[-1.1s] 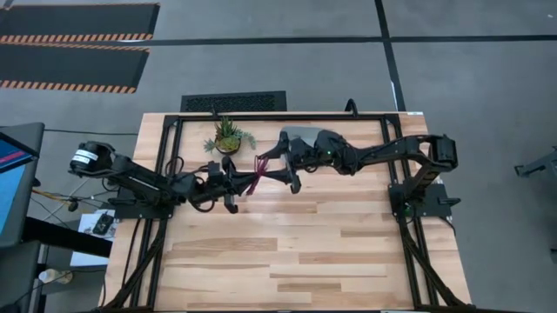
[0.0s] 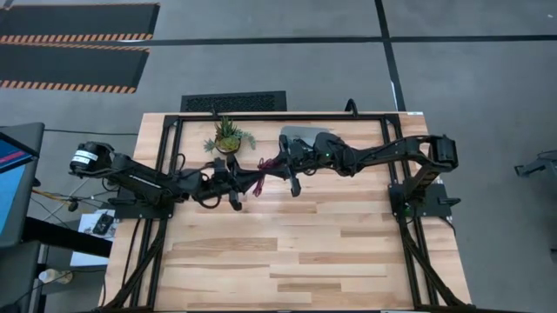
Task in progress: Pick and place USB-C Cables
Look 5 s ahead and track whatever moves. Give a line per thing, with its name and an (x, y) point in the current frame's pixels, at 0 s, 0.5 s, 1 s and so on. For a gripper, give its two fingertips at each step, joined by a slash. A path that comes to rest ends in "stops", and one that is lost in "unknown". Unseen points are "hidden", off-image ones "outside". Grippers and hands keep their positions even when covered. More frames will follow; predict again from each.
coiled magenta USB-C cable: (262, 176) (278, 161) (294, 146) (311, 131) hidden hidden (305, 143) stops
robot's left gripper: (263, 174)/(263, 174) (261, 169)/(263, 180) (260, 175)/(263, 186) (258, 172)/(262, 183) (258, 173)/(262, 183) (258, 174)/(262, 184) (231, 160)/(235, 170) (203, 158)/(204, 169) (217, 179)/(215, 190) stops
robot's right gripper: (260, 169)/(260, 168) (264, 155)/(264, 154) (290, 124)/(291, 123) (304, 127)/(305, 126) (299, 139)/(299, 137) (297, 148)/(299, 138) (301, 121)/(306, 106) (331, 126)/(334, 111) (335, 152)/(333, 140) (335, 161)/(334, 149) (329, 172)/(331, 163)

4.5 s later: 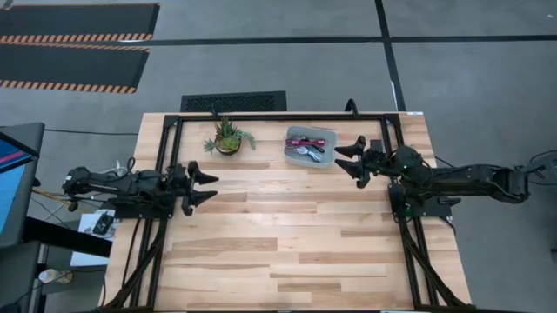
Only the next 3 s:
robot's right gripper: (335, 161)/(334, 149) (329, 172)/(331, 163) (335, 185)/(338, 176) stops

